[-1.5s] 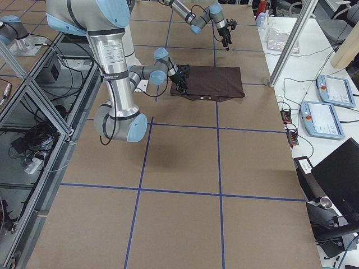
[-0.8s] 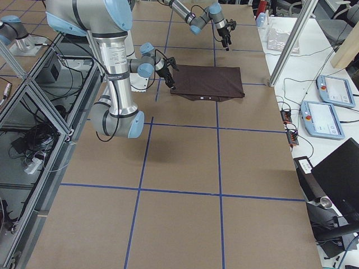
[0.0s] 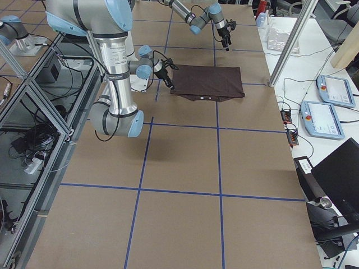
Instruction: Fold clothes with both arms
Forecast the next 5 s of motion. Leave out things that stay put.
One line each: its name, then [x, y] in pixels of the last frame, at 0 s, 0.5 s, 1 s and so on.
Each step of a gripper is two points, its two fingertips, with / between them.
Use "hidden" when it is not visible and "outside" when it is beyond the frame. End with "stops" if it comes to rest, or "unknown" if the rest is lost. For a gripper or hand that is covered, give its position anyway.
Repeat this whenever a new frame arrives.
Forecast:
robot's left gripper: [230, 46]/[227, 52] [229, 46]/[227, 52] [230, 46]/[227, 52] [230, 46]/[227, 52] [230, 46]/[227, 52] [230, 46]/[227, 51] [224, 43]/[221, 47] [202, 46]/[201, 47] [185, 58]/[185, 59] [177, 63]/[178, 64] [174, 65]/[175, 66]
robot's right gripper: [173, 88]/[174, 89] [173, 87]/[173, 88] [173, 88]/[173, 88] [175, 90]/[175, 90] [171, 95]/[171, 95] [169, 92]/[169, 94] [174, 73]/[174, 83] [183, 69]/[181, 81] [187, 71]/[184, 83] stops

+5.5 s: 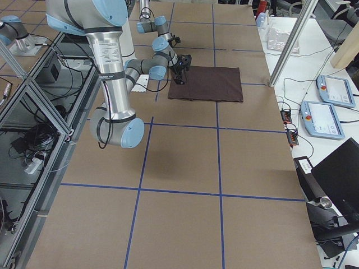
robot's right gripper: [187, 72]/[184, 84] [187, 72]/[184, 84] [187, 72]/[184, 85] [187, 73]/[183, 85] [181, 81]/[175, 89] [174, 84]/[169, 90] [175, 87]/[170, 92] [174, 87]/[170, 93] [174, 89]/[169, 95] [173, 91]/[172, 93] [175, 89]/[175, 90]

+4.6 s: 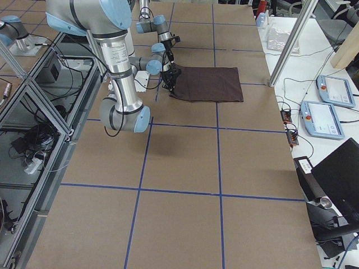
dark brown shirt: [206, 83] [206, 83] [202, 82] [187, 82] [184, 82] [187, 84] [190, 85] stops
robot's left gripper: [173, 67]/[173, 67] [173, 66]/[173, 66] [168, 52]/[168, 52] [164, 45]/[164, 45] [175, 51]/[175, 51] [190, 55]/[190, 55] [201, 64]/[202, 64] [205, 70]/[205, 70] [207, 65]/[207, 68] [208, 56]/[207, 61] [208, 56]/[207, 61]
robot's right gripper: [173, 92]/[172, 93] [176, 85]/[175, 85] [167, 69]/[167, 69] [158, 67]/[158, 67] [167, 75]/[166, 75] [183, 83]/[182, 84] [192, 88]/[192, 88] [196, 89]/[196, 90] [200, 86]/[196, 91] [196, 79]/[192, 87] [196, 85]/[193, 93]

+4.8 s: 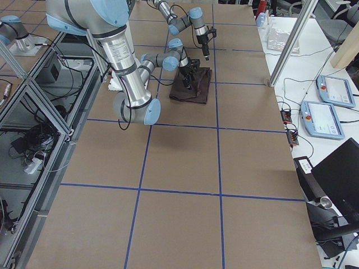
robot's left gripper: [208, 56]/[207, 61] [208, 56]/[207, 61] [207, 57]/[207, 62] [201, 65]/[201, 71] [201, 69]/[201, 75] [209, 65]/[209, 72] [218, 59]/[218, 65] [212, 67]/[214, 71] [209, 70]/[210, 73] [208, 73]/[208, 73] [212, 67]/[212, 68]
robot's right gripper: [193, 82]/[190, 90] [204, 92]/[202, 100] [219, 98]/[217, 106] [220, 87]/[218, 96] stops

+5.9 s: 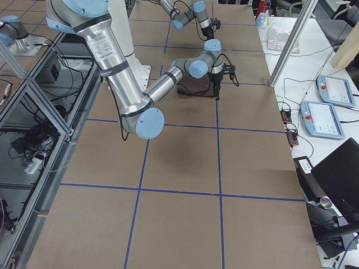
robot's left gripper: [214, 46]/[213, 52] [214, 21]/[209, 27] [206, 7]/[203, 12] [199, 1]/[196, 5] [195, 1]/[193, 4] outside/[192, 3] outside/[192, 0] outside stops
robot's right gripper: [219, 90]/[218, 100] [219, 124]/[222, 138] [197, 166]/[197, 184] [191, 175]/[188, 194] [187, 173]/[183, 193] stops

